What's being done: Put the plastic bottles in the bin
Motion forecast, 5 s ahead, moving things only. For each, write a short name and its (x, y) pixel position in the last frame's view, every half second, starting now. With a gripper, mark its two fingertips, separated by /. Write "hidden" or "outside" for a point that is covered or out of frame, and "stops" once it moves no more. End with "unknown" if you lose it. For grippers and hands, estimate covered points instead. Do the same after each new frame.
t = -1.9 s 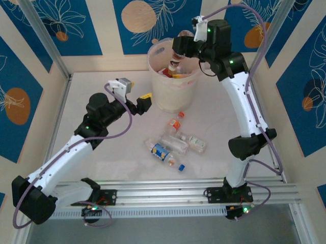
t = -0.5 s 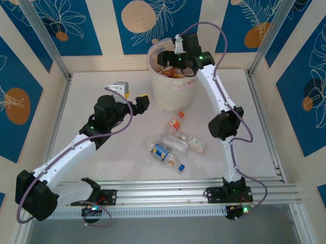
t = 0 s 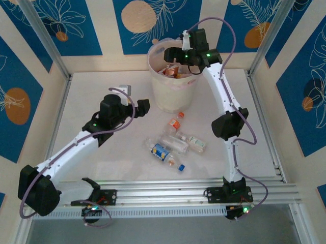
blue-label bottle: (164, 154) (164, 154) (164, 154) (164, 154) (164, 154) (163, 154) (161, 155) (158, 156) (155, 146) (149, 116) (147, 65)
robot's left gripper: (130, 100)/(147, 101) (127, 113)/(143, 109) (120, 130)/(137, 124) (105, 133)/(122, 125) (96, 132)/(114, 123) (96, 132)/(114, 123) (95, 132)/(113, 123) (88, 131)/(106, 121) (86, 131)/(103, 120) (86, 131)/(104, 120) (91, 128)/(108, 118)
robot's right gripper: (166, 56)/(180, 57) (172, 57)/(190, 56) (171, 112)/(187, 106) (162, 153)/(175, 143) (159, 161)/(168, 152) (159, 160)/(167, 150) (154, 158)/(163, 148) (151, 158)/(158, 149) (147, 152)/(152, 146) (141, 114)/(148, 109) (136, 61)/(145, 55)

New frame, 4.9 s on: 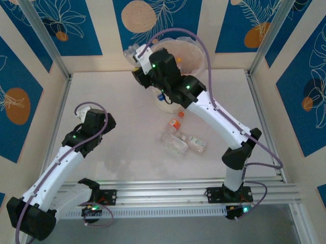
blue-label bottle: (144, 72) (161, 40) (179, 46) (177, 57) (178, 62) (180, 66) (182, 67) stops
robot's left gripper: (90, 129)/(107, 119) (95, 127)/(112, 118) (98, 126)/(115, 117) (99, 126)/(116, 117) (99, 126)/(116, 117) (100, 126)/(117, 117) (100, 126)/(117, 117) (100, 126)/(117, 117) (102, 126)/(118, 117) (103, 126)/(120, 117) (105, 124)/(121, 116)
robot's right gripper: (137, 70)/(144, 64) (153, 35)/(162, 31) (173, 37)/(181, 37) (172, 51)/(179, 52) (173, 57)/(181, 59) (175, 60)/(188, 63) (177, 54)/(193, 57) (181, 50)/(191, 50) (181, 52)/(190, 52) (180, 58)/(189, 58) (171, 53)/(186, 51)

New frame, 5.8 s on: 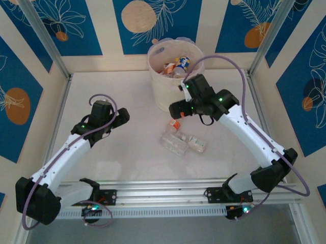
clear square bottle: (173, 143) (173, 143) (173, 143) (172, 144) (170, 145) (166, 144) (169, 94) (171, 56) (173, 47) (171, 55) (167, 62)
robot's right gripper: (174, 110)/(193, 103) (169, 142)/(185, 132) (168, 148)/(181, 138) (167, 149)/(177, 141) (165, 151)/(174, 144) (161, 147)/(168, 142) (159, 100)/(167, 97) (167, 47)/(176, 47) (168, 45)/(177, 47) (167, 53)/(175, 56) (164, 56)/(173, 60)

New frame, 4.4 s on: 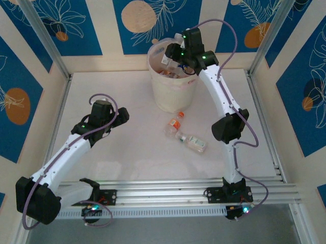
clear square bottle: (172, 54) (168, 60) (166, 61) (166, 61) (161, 64) stops
robot's right gripper: (168, 51)/(176, 54) (164, 56)/(172, 59) (169, 54)/(180, 58) (169, 55)/(176, 57) (157, 58)/(169, 58) (161, 53)/(179, 51) (173, 84)/(193, 79) (185, 123)/(203, 117) (189, 141)/(208, 136) (188, 145)/(205, 139) (192, 143)/(209, 140)

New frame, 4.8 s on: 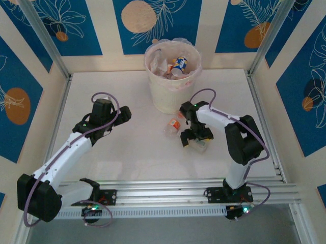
clear bottle with green-white label: (195, 142) (199, 136) (203, 130) (204, 110) (201, 66) (188, 50) (179, 55) (176, 60) stops
robot's left gripper: (110, 118)/(126, 112) (110, 119)/(126, 112) (110, 119)/(127, 112) (111, 118)/(128, 111) (111, 118)/(128, 111) (116, 116)/(133, 111) stops
robot's right gripper: (189, 145)/(206, 140) (194, 142)/(211, 142) (197, 141)/(207, 142) (198, 116)/(209, 117) (191, 71)/(203, 72) (178, 54)/(189, 53) (170, 59)/(181, 58) (168, 62)/(181, 61) (168, 63)/(183, 62) (167, 62)/(183, 60) (170, 63)/(181, 62)

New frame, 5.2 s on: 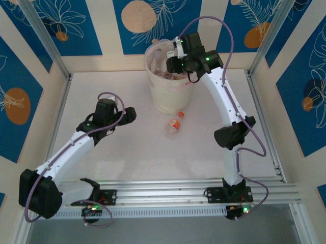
orange-label bottle: (174, 125) (174, 125) (174, 125) (174, 125) (174, 125) (174, 125) (175, 125) (178, 125) (184, 123) (194, 114) (202, 104)
robot's right gripper: (170, 66)/(180, 64) (167, 67)/(180, 64) (172, 61)/(190, 58) (182, 99)/(203, 99) (178, 122)/(196, 127) (169, 124)/(186, 129) (169, 128)/(184, 132) (173, 126)/(186, 131) (177, 126)/(186, 129) (190, 117)/(200, 121) (195, 92)/(205, 97)

